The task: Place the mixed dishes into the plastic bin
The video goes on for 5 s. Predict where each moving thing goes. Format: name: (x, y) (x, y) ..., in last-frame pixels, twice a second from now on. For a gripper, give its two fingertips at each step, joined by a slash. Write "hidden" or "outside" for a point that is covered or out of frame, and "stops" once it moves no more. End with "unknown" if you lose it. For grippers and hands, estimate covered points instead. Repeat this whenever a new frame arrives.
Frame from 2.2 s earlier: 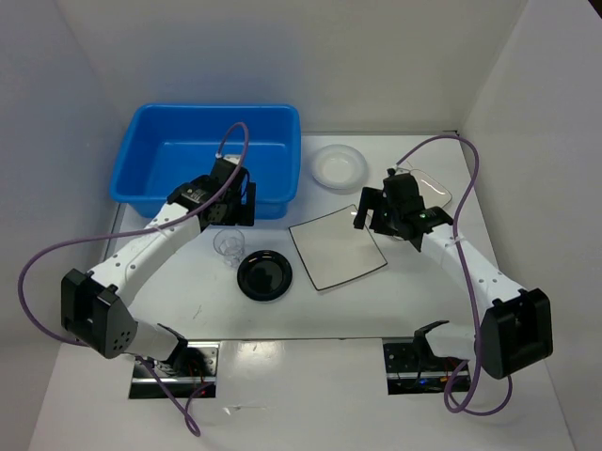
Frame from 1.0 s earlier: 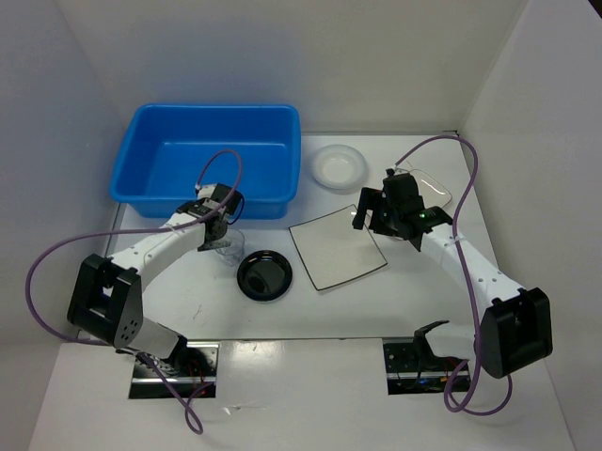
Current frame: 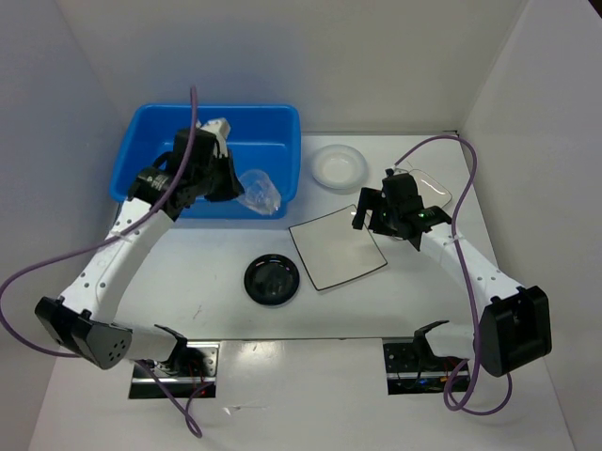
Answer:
clear plastic cup: (259, 192) (175, 158) (168, 181) (163, 185) stops
robot's left gripper: (241, 190)/(241, 190) (158, 160)/(158, 160) (151, 182)/(151, 182) (150, 190)/(150, 190) (133, 184)/(156, 171) (118, 136)/(144, 118) (224, 181)/(245, 173) (269, 212)/(280, 210) (272, 217)/(281, 215) (271, 219)/(279, 217) (268, 222)/(272, 222)
robot's right gripper: (355, 222)/(383, 228) (354, 225)/(382, 230) (354, 225)/(381, 230) (354, 225)/(381, 230) (354, 226)/(382, 232) (352, 226)/(379, 232) (361, 244)/(387, 252) (364, 245)/(388, 255) (370, 243)/(387, 254) (369, 250)/(377, 257) (366, 255)/(372, 262)

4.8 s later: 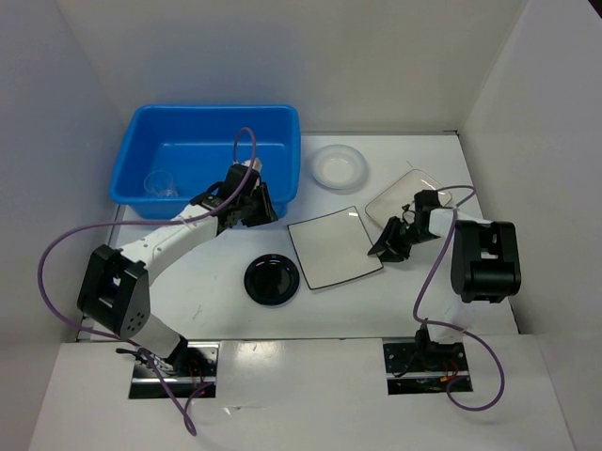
square white plate with black rim: (334, 248) (331, 248) (329, 247) (329, 247) (331, 241) (330, 237) (330, 236) (329, 230) stops
rounded rectangular cream plate: (408, 201) (408, 201) (409, 201) (410, 201) (411, 201) (411, 202) (411, 201) (417, 195) stops
robot's left gripper: (269, 219)/(277, 218) (271, 234)/(274, 233) (278, 243)/(278, 243) (284, 239)/(284, 239) stops
robot's right gripper: (369, 253)/(376, 259) (364, 255)/(370, 261) (363, 254)/(368, 260) (362, 254)/(368, 260) (361, 253)/(367, 260) (355, 255)/(361, 261) (355, 253)/(361, 260) (362, 241)/(369, 249) (364, 236)/(373, 246) (370, 230)/(381, 239) (349, 224)/(360, 231)

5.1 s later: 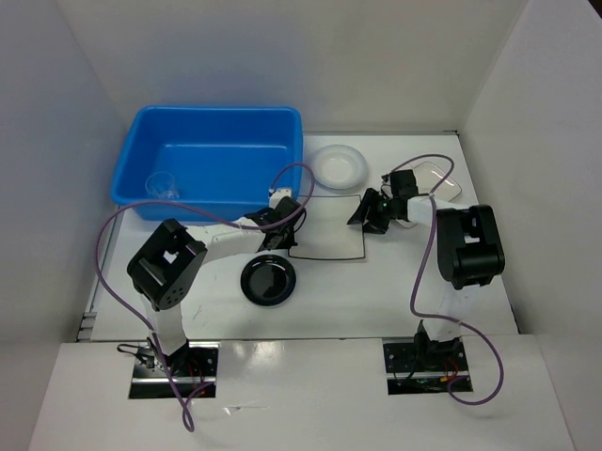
square white plate with black rim: (326, 227) (324, 227) (323, 226) (326, 223) (352, 210) (344, 185) (303, 144) (272, 145) (251, 159) (249, 162) (261, 162)
robot's left gripper: (287, 243)/(287, 243) (284, 243)/(284, 243) (282, 242)/(282, 242) (281, 242)/(281, 242) (285, 231)/(314, 233) (298, 183)/(325, 189) (218, 151)/(246, 144) (211, 158)/(237, 148) (214, 164)/(239, 155) (216, 173)/(240, 163) (214, 172)/(239, 163)
robot's right gripper: (348, 223)/(360, 230) (346, 225)/(356, 230) (342, 231)/(346, 235) (344, 230)/(345, 231) (375, 216)/(376, 217) (373, 192)/(374, 193) (329, 146)/(330, 147) (287, 143)/(288, 143) (266, 159)/(268, 159) (265, 162)/(267, 162) (275, 161)/(277, 161)

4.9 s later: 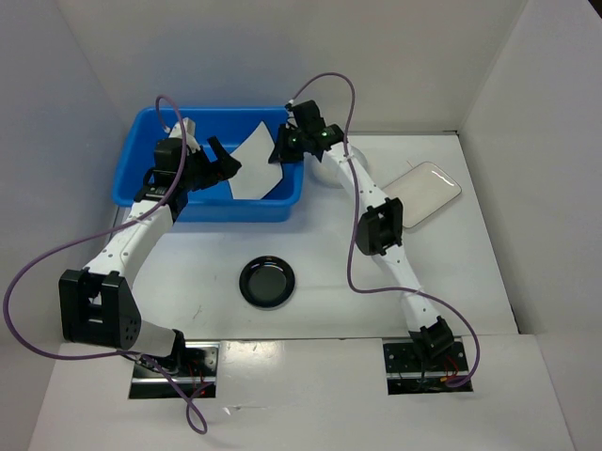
blue plastic bin: (209, 163) (231, 163) stops
square white plate with black rim: (255, 163) (276, 160) (267, 163) (259, 168) (253, 178) stops
robot's right gripper: (271, 162)/(273, 162) (293, 155)/(296, 155) (289, 156)/(291, 156) (273, 172)/(275, 172) (276, 178)/(286, 178) (273, 163)/(290, 163) (366, 114)/(388, 123) (428, 190)/(444, 209) (425, 207)/(438, 227) (428, 205)/(436, 223) (424, 202)/(430, 216)

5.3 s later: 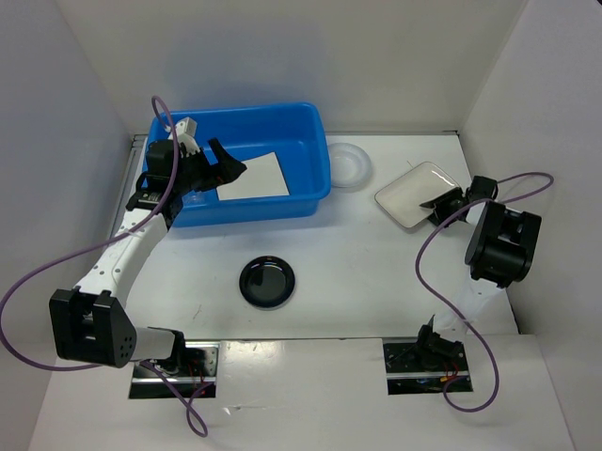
rounded rectangular cream plate: (419, 195) (416, 192) (418, 189) (396, 180) (334, 161) (277, 147) (260, 160) (258, 170) stops
robot's left gripper: (220, 173)/(244, 166) (220, 174)/(244, 167) (220, 175)/(244, 168) (220, 177)/(244, 170) (218, 176)/(242, 169) (215, 183)/(239, 177) (211, 193)/(236, 185) stops
robot's right gripper: (422, 206)/(425, 215) (422, 210)/(422, 210) (423, 215)/(423, 215) (407, 201)/(407, 202) (347, 139)/(348, 139) (294, 152)/(296, 152) (276, 165)/(277, 165) (276, 173)/(277, 173) (275, 175)/(278, 175) (271, 177)/(285, 178) (287, 120)/(312, 124)

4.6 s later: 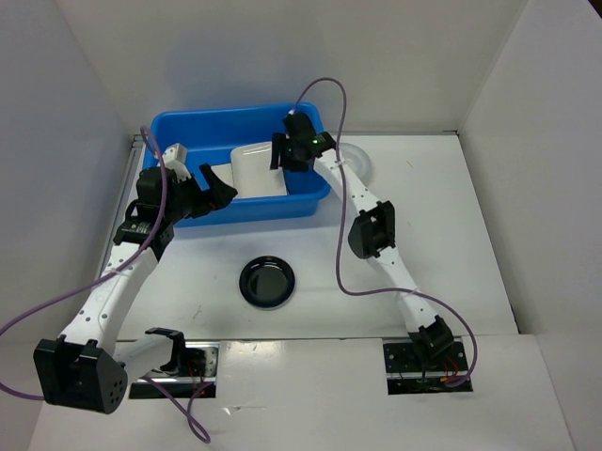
round translucent white plate: (343, 165) (343, 165) (343, 165) (343, 165) (343, 165) (343, 165) (343, 165) (343, 162) (350, 167) (359, 134) (311, 144)
robot's right gripper: (271, 169)/(289, 170) (320, 100)/(345, 107) (353, 134)/(378, 143) (392, 166)/(414, 181) (376, 182)/(390, 200) (368, 175)/(379, 191) (365, 175)/(370, 184) (360, 173)/(361, 174) (364, 172)/(364, 172) (391, 143)/(391, 143) (309, 143)/(309, 143)

